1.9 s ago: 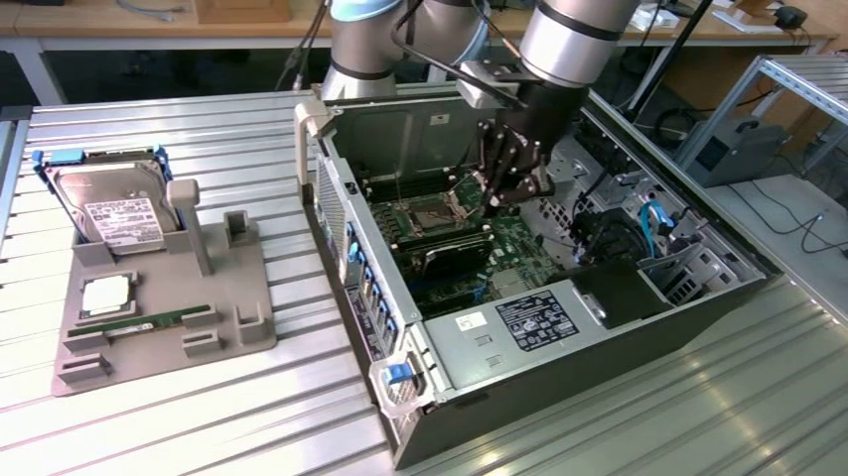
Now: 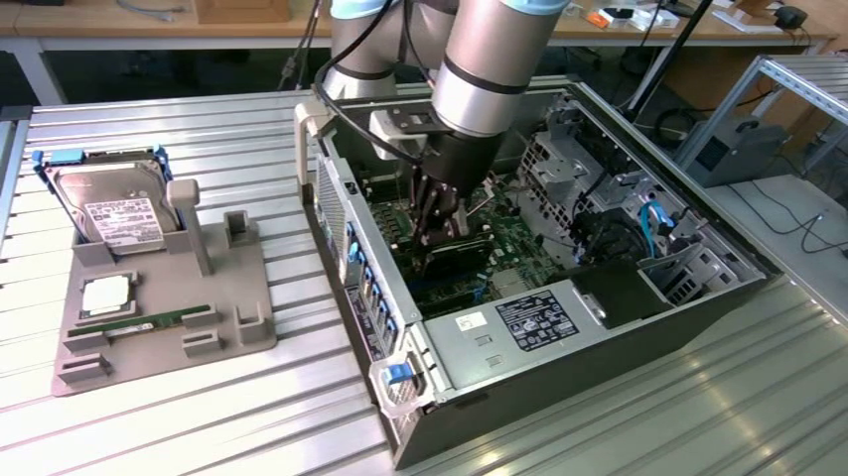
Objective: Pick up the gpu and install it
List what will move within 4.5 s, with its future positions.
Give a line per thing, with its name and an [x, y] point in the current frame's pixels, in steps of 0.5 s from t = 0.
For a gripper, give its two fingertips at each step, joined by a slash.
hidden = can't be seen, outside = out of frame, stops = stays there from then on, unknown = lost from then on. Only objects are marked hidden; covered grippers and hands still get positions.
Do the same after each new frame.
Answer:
robot gripper: [417, 259]/[421, 264] [416, 263]/[420, 268] [415, 266]/[419, 272] [415, 269]/[419, 274] [415, 270]/[419, 275] [415, 267]/[419, 272] [424, 259]/[429, 264] [448, 245]/[453, 249] [473, 237]/[478, 241] [498, 231]/[504, 235]

